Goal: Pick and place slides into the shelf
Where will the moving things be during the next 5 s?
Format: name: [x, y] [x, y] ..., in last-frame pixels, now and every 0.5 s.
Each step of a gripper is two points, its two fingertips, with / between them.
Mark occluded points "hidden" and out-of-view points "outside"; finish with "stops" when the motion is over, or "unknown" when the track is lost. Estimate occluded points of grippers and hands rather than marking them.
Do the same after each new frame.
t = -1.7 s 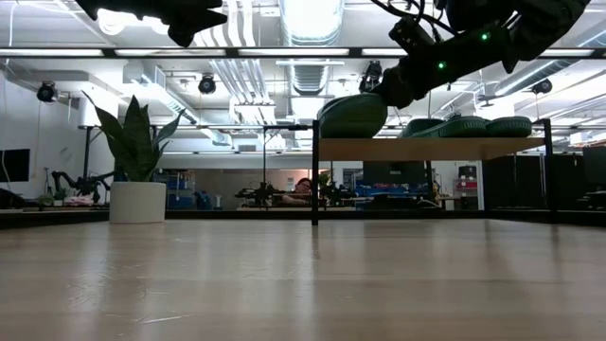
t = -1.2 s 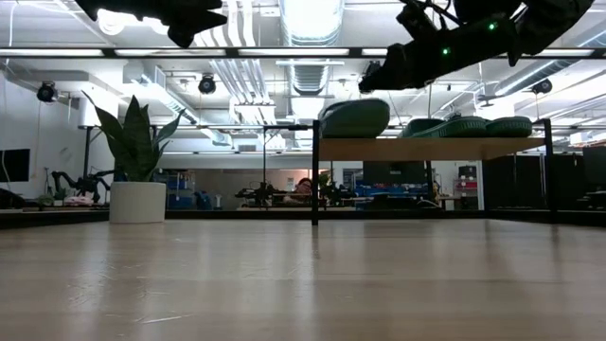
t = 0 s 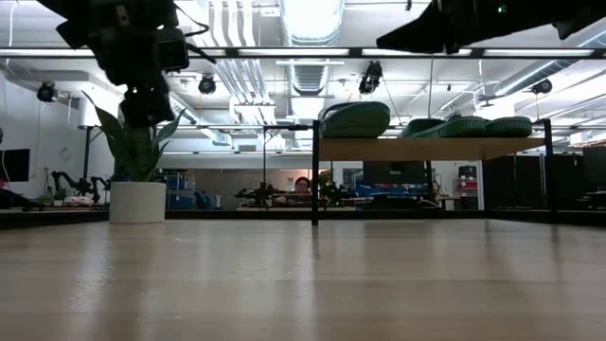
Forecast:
green slide sandal: hidden hidden hidden hidden hidden hidden hidden [33, 134] [228, 64] [272, 19] [295, 1]
robot's left gripper: [171, 116]/[166, 93] [26, 123]/[22, 86] outside outside outside outside outside [48, 81]/[48, 81] [185, 22]/[185, 22] outside outside
robot's right gripper: [377, 41]/[378, 42] [372, 39]/[373, 39] [372, 39]/[373, 40] [372, 40]/[373, 42] [373, 43]/[373, 44] [373, 43]/[373, 44] [373, 44]/[374, 45] [371, 35]/[373, 37] outside outside outside

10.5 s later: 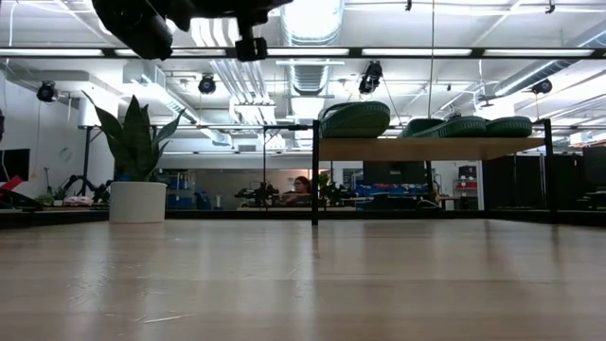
green slide sandal: hidden hidden [308, 22] [307, 15] [306, 17] [299, 8] [314, 9] [365, 1] [365, 2] [365, 4] [330, 23]
robot's left gripper: [276, 0]/[276, 3] [258, 23]/[258, 26] [255, 33]/[255, 35] [255, 29]/[255, 31] [254, 23]/[254, 25] [255, 21]/[255, 22] [250, 6]/[252, 17] outside outside outside outside
robot's right gripper: outside outside outside [346, 1]/outside [343, 13]/outside [343, 12]/outside [344, 11]/[344, 8] outside outside outside outside

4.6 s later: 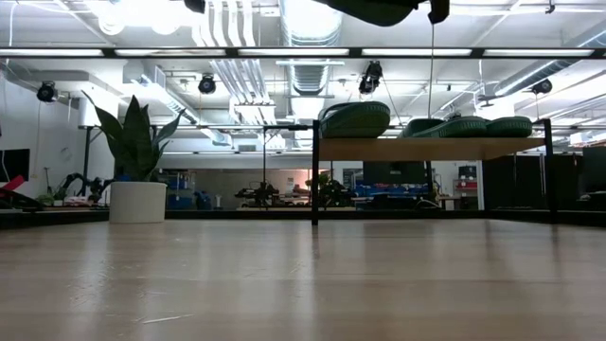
green slide sandal: [365, 4] [321, 27] [294, 44] [297, 46] [303, 42] [305, 44] [322, 42] [342, 40] [366, 44] [395, 58] [415, 75]
robot's left gripper: outside [255, 0]/[256, 3] [272, 36]/[272, 39] [275, 35]/[275, 38] [282, 30]/[282, 32] [284, 28]/[284, 30] [282, 16]/[284, 26] outside/[266, 8] outside outside outside
robot's right gripper: outside outside outside [315, 6]/outside [311, 19]/[313, 10] [316, 23]/[318, 18] [319, 18]/[319, 18] [333, 1]/[333, 1] outside [419, 13]/[419, 13] [421, 42]/[421, 42]

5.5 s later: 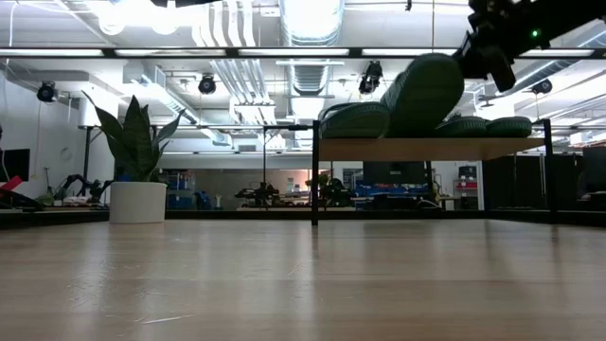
green slide sandal: [422, 96] [419, 101] [420, 114] [420, 122] stops
robot's left gripper: outside outside outside outside outside outside/[229, 1] [227, 0]/[229, 3] [225, 10]/[228, 12] [225, 10]/[228, 13] [225, 10]/[228, 13] [224, 18]/[226, 20]
robot's right gripper: [431, 77]/[431, 77] [425, 83]/[425, 83] [426, 96]/[427, 92] [421, 65]/[424, 66] [416, 36]/[416, 42] [394, 47]/[400, 48] [377, 80]/[377, 80] [387, 101]/[387, 101] [383, 121]/[383, 121] [380, 127]/[380, 127] [360, 56]/[360, 56]

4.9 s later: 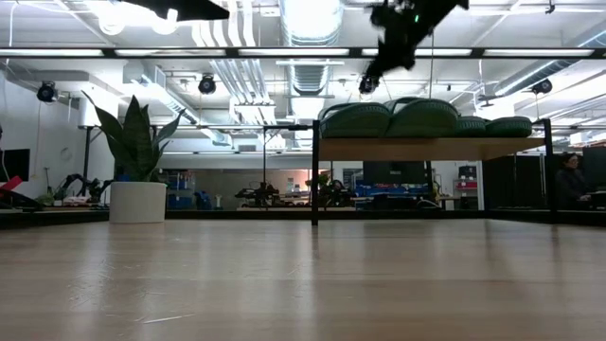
robot's left gripper: [225, 13]/[227, 15] [220, 11]/[221, 10] [221, 11]/[222, 9] [223, 13]/[224, 12] [225, 17]/[226, 16] [225, 21]/[226, 20] [228, 7]/outside [200, 59]/[193, 51] [185, 91]/[183, 90] [174, 115]/[173, 114] [156, 118]/[155, 118]
robot's right gripper: [367, 81]/[367, 81] outside [441, 14]/[441, 14] [447, 46]/[447, 46] [472, 49]/[472, 49] [478, 75]/[478, 75] [484, 75]/[484, 75] [484, 79]/[484, 79] [482, 88]/[482, 88] [481, 92]/[481, 92] [481, 96]/[481, 96]

